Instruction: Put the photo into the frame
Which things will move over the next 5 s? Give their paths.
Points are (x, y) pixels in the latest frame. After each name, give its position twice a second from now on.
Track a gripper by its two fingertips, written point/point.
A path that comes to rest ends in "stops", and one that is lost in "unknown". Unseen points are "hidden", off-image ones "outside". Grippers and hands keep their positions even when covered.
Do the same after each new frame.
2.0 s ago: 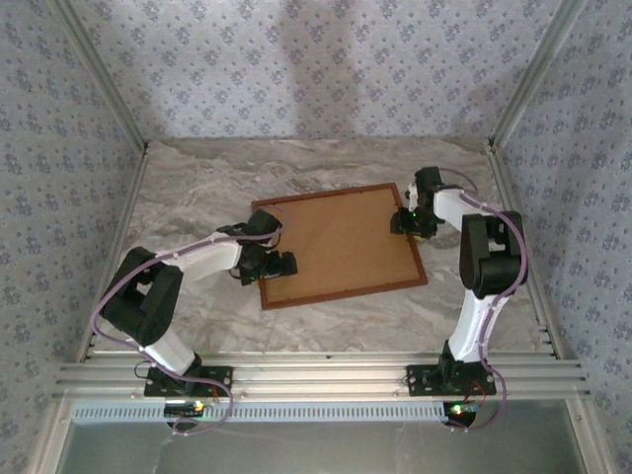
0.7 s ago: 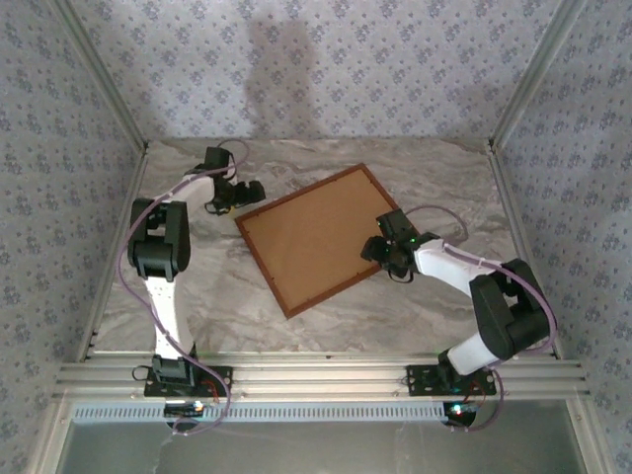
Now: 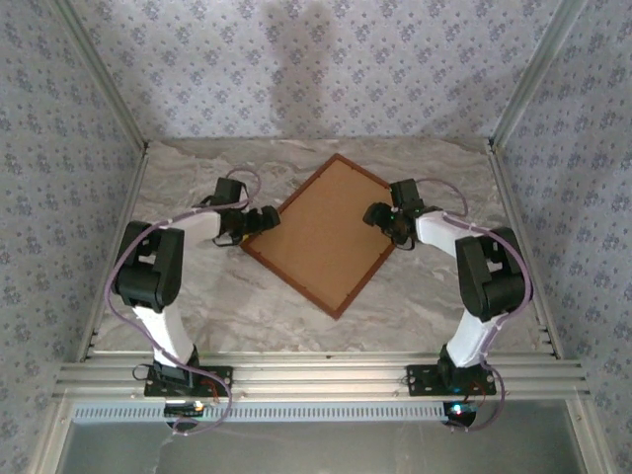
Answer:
wooden picture frame with photo: (333, 229) (357, 236) (363, 238) (363, 238) (364, 238) (364, 236) (365, 233) stops
robot's left gripper: (252, 233)/(276, 222) (277, 260)/(301, 249) (256, 241)/(277, 224) (233, 242)/(253, 221) (237, 254)/(256, 232) (245, 251)/(262, 230) (261, 262)/(278, 241) (273, 263)/(289, 242) (287, 259)/(299, 241) (291, 261)/(304, 240) (293, 257)/(300, 244)
robot's right gripper: (369, 219)/(388, 231) (370, 194)/(389, 204) (333, 229)/(353, 225) (301, 290)/(314, 274) (305, 298)/(311, 282) (307, 287)/(309, 281) (307, 283)/(307, 282) (306, 277)/(306, 277) (307, 279)/(308, 279) (306, 276)/(306, 276) (304, 273)/(304, 273)

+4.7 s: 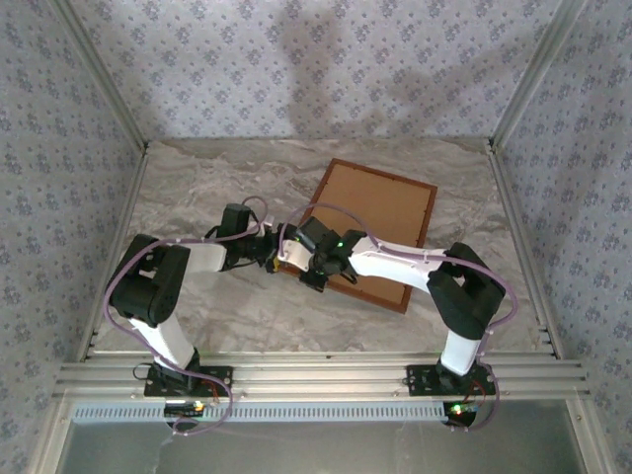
wooden picture frame with photo: (363, 230) (366, 228) (369, 226) (371, 222) (370, 218) (369, 209) (382, 190) (395, 170) (415, 180) (425, 187) (426, 191)
robot's left gripper: (293, 260)/(305, 240) (293, 257)/(298, 249) (296, 253)/(300, 247) (299, 250)/(302, 245) (294, 244)/(298, 235) (248, 229)/(255, 203) (249, 235)/(256, 209) (249, 235)/(256, 209) (257, 239)/(264, 213) (262, 237)/(270, 211) (265, 238)/(273, 213)
robot's right gripper: (304, 275)/(304, 274) (305, 275)/(305, 275) (297, 281)/(308, 261) (312, 275)/(319, 257) (317, 259)/(319, 253) (307, 248)/(309, 242) (301, 216)/(306, 210) (382, 180)/(390, 179) (430, 216)/(436, 218) (444, 231)/(448, 234) (445, 239)/(447, 243)

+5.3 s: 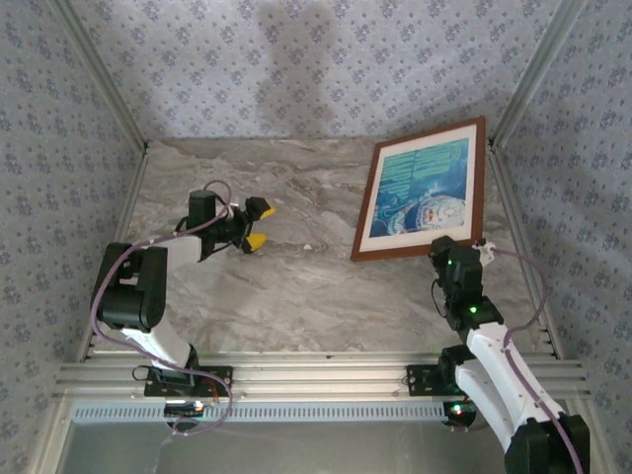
wooden picture frame with photo: (421, 194) (395, 186) (367, 180) (366, 180) (371, 190) (375, 201) (382, 219) (383, 221) (379, 224) (358, 236) (338, 248)
robot's right gripper: (439, 242)/(441, 246) (419, 233)/(422, 237) (401, 223)/(404, 227) (405, 222)/(407, 227) (414, 230)/(417, 236) (419, 251)/(423, 258) (432, 268)/(438, 280) (432, 269)/(443, 287) (420, 271)/(431, 287) (422, 270)/(424, 273) (416, 259)/(420, 260)

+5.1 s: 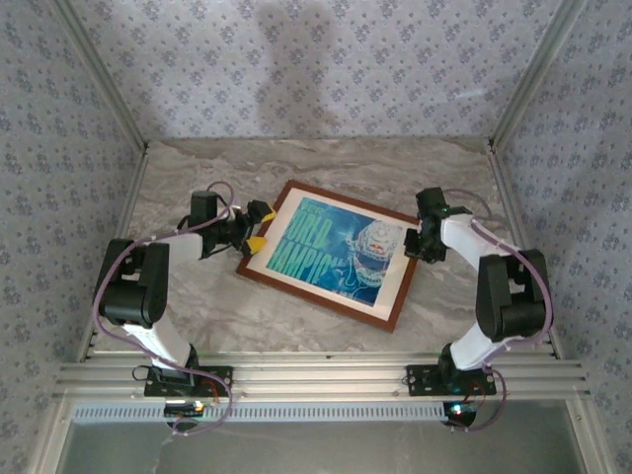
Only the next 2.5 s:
wooden picture frame with photo: (334, 251) (329, 234) stops
robot's left gripper: (267, 240)/(276, 215) (258, 241)/(269, 216) (249, 242)/(260, 216) (200, 228)/(224, 208) (156, 245)/(189, 231) (161, 240)/(194, 229)
robot's right gripper: (413, 255)/(416, 256) (402, 220)/(405, 220) (395, 210)/(403, 208) (415, 207)/(450, 207) (429, 236)/(463, 242) (432, 228)/(466, 234)

